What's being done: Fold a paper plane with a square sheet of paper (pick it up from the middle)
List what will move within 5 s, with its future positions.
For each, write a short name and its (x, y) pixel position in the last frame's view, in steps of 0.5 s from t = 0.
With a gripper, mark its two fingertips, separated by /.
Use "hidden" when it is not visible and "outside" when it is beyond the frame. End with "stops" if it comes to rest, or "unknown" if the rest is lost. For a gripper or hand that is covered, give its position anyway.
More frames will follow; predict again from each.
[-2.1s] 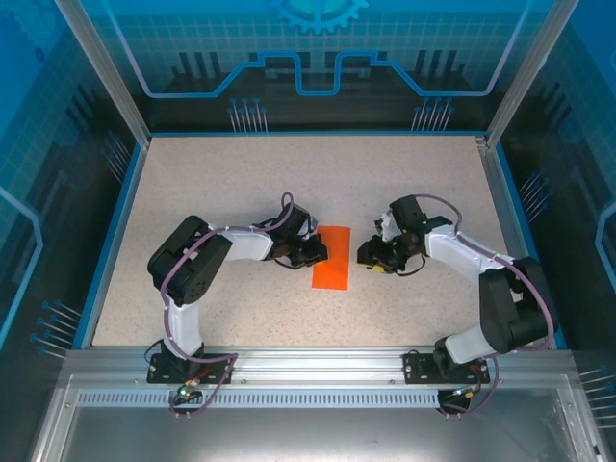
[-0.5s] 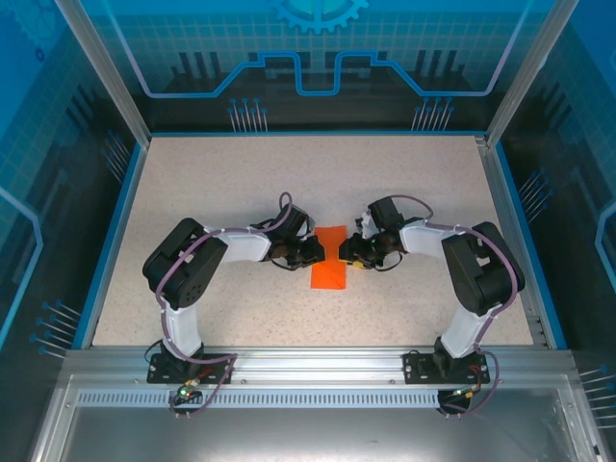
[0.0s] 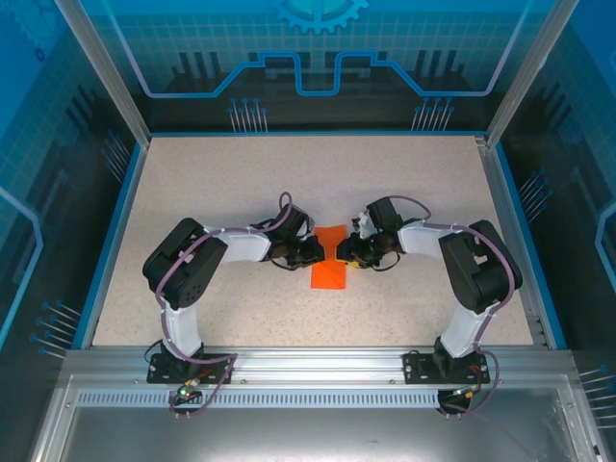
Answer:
orange folded paper: (329, 257) (347, 245) (365, 232) (383, 223) (350, 247) (336, 257) stops
robot's left gripper: (321, 260)/(323, 259) (318, 254)/(323, 252) (294, 244)/(300, 241) (262, 247)/(271, 242) (240, 251)/(251, 245) (243, 257)/(256, 250) (262, 257)/(275, 250) (267, 255)/(280, 249) (285, 249)/(296, 244) (316, 241)/(325, 237) (322, 240)/(329, 238)
robot's right gripper: (336, 259)/(343, 262) (336, 264)/(339, 266) (343, 253)/(343, 253) (385, 232)/(386, 232) (340, 263)/(344, 261) (327, 252)/(336, 253) (328, 265)/(331, 266) (324, 266)/(329, 269) (345, 238)/(359, 245) (356, 254)/(369, 261) (350, 261)/(360, 267)

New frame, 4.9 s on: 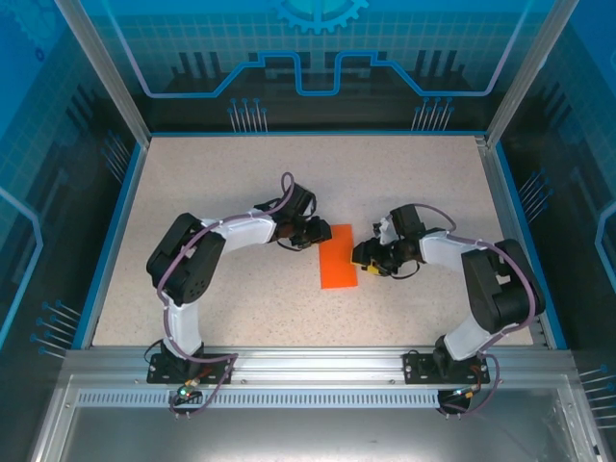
robot's left gripper: (321, 241)/(329, 238) (321, 244)/(328, 241) (324, 243)/(331, 241) (327, 242)/(334, 241) (321, 248)/(334, 248) (339, 282)/(353, 294) (341, 276)/(354, 289) (345, 279)/(349, 283) (345, 277)/(345, 277) (336, 272)/(336, 272) (330, 267)/(338, 272)
robot's right gripper: (352, 261)/(362, 267) (347, 260)/(356, 265) (346, 260)/(353, 265) (346, 259)/(349, 261) (346, 260)/(349, 262) (347, 261)/(350, 263) (346, 261)/(349, 263) (347, 260)/(350, 262) (348, 260)/(352, 262) (354, 253)/(358, 256) (349, 242)/(355, 245)

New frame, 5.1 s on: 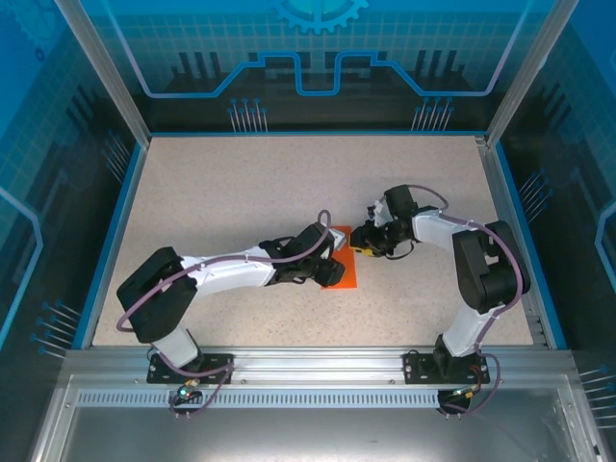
robot's left gripper: (328, 266)/(339, 272) (319, 246)/(326, 247) (324, 243)/(328, 243) (321, 243)/(325, 242) (321, 243)/(325, 243) (322, 243)/(325, 243) (322, 243)/(325, 243) (321, 238)/(334, 239) (340, 275)/(355, 287) (338, 281)/(352, 295) (344, 278)/(352, 286)
robot's right gripper: (350, 246)/(357, 250) (351, 260)/(359, 265) (349, 260)/(358, 265) (348, 258)/(357, 263) (346, 259)/(355, 264) (348, 260)/(356, 265) (346, 258)/(352, 262) stops

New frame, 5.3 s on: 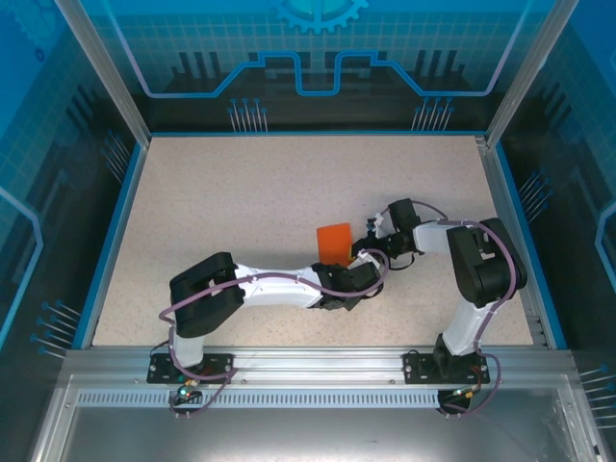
robot's left gripper: (346, 280)/(350, 283) (343, 276)/(355, 289) (343, 278)/(348, 284) (345, 274)/(345, 274) (332, 271)/(332, 271) (331, 266)/(331, 266) (327, 264)/(327, 264) stops

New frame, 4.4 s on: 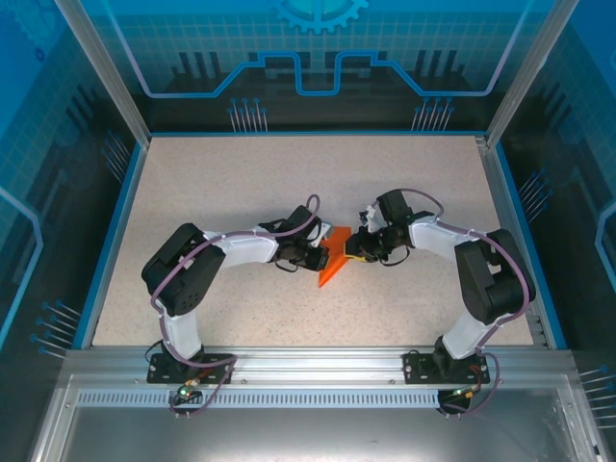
robot's right gripper: (344, 254)/(349, 256) (344, 254)/(349, 256) (342, 255)/(346, 257) (330, 261)/(333, 262) (328, 261)/(330, 263) (332, 264)/(333, 265) (331, 262)/(333, 263) (334, 265)/(336, 266) stops

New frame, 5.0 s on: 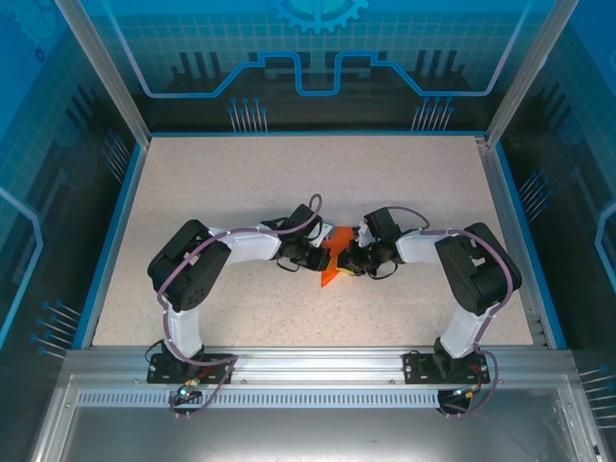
robot's right gripper: (337, 267)/(338, 269) (341, 260)/(343, 261) (341, 261)/(343, 262) (346, 257)/(347, 258) (349, 252)/(350, 253) (350, 253)/(351, 254) (342, 252)/(343, 253) (336, 266)/(337, 267) (338, 269)/(339, 269) (330, 271)/(330, 272) (330, 273)/(330, 274)

